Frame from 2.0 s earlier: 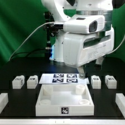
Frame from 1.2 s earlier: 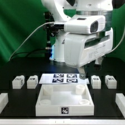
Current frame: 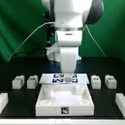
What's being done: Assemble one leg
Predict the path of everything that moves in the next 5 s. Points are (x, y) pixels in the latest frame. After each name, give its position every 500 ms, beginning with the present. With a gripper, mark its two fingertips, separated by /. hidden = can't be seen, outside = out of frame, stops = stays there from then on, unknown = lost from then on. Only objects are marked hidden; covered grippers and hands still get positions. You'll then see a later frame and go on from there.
white square tabletop: (65, 100) (65, 100) (65, 99) (64, 99) (69, 101) (87, 105) (95, 107) stops
gripper: (68, 81)/(67, 74) (61, 90)/(62, 83) (61, 87)/(61, 86) (61, 87)/(61, 86) (62, 87)/(62, 86) (80, 92)/(80, 91) (87, 95)/(87, 94) (87, 96)/(86, 93) (87, 99)/(86, 91) (87, 99)/(86, 91) (93, 85)/(99, 79)

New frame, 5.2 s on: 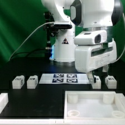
white table leg: (111, 82) (111, 82) (111, 82) (111, 82) (111, 82) (111, 82) (111, 82) (112, 82) (112, 81) (114, 66) (116, 57)
gripper: (95, 83)/(104, 77) (100, 77)/(119, 75) (105, 76)/(124, 74) (108, 75)/outside (107, 76)/(124, 77) (106, 81)/(123, 82) (105, 82)/(122, 83) (110, 83)/(117, 83) (110, 83)/(117, 83) (110, 71)/(119, 71) (111, 51)/(121, 50)

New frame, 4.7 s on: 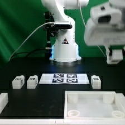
white table leg: (115, 57) (116, 57) (122, 67) (120, 77) (118, 84) (116, 85) (116, 94) (119, 97) stops
gripper: (112, 62)/(122, 62) (113, 52)/(122, 51) (122, 58)/outside (114, 72)/(124, 71) (113, 75)/(124, 74) (113, 75)/(124, 74) (111, 86)/(122, 86) (117, 89)/outside (117, 88)/outside (116, 88)/outside (114, 90)/(124, 89)

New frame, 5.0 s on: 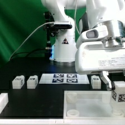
white table leg: (119, 98) (120, 101) stops
gripper: (114, 90)/(124, 89) (115, 93)/outside (109, 94)/outside (108, 94)/outside (106, 92)/outside (109, 88)/outside (107, 89)/outside (109, 97)/outside (115, 96)/outside (115, 97)/outside (114, 96)/outside

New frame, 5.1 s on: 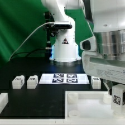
white table leg: (119, 101) (119, 101) (120, 101) (122, 101) (121, 101) (120, 101) (118, 102) (120, 102) stops
gripper: (115, 96)/outside (116, 96)/(120, 101) (113, 94)/(124, 102) (110, 95)/outside (107, 100)/outside (114, 100)/outside (114, 99)/(122, 103) (117, 98)/(123, 104) (112, 95)/outside (107, 98)/outside (115, 98)/outside

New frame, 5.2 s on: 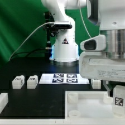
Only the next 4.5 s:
gripper: (115, 97)/outside (115, 97)/(122, 101) (113, 95)/outside (108, 96)/outside (107, 100)/outside (114, 98)/outside (111, 96)/(120, 100) (119, 95)/(121, 100) (109, 93)/(124, 100) (104, 95)/outside

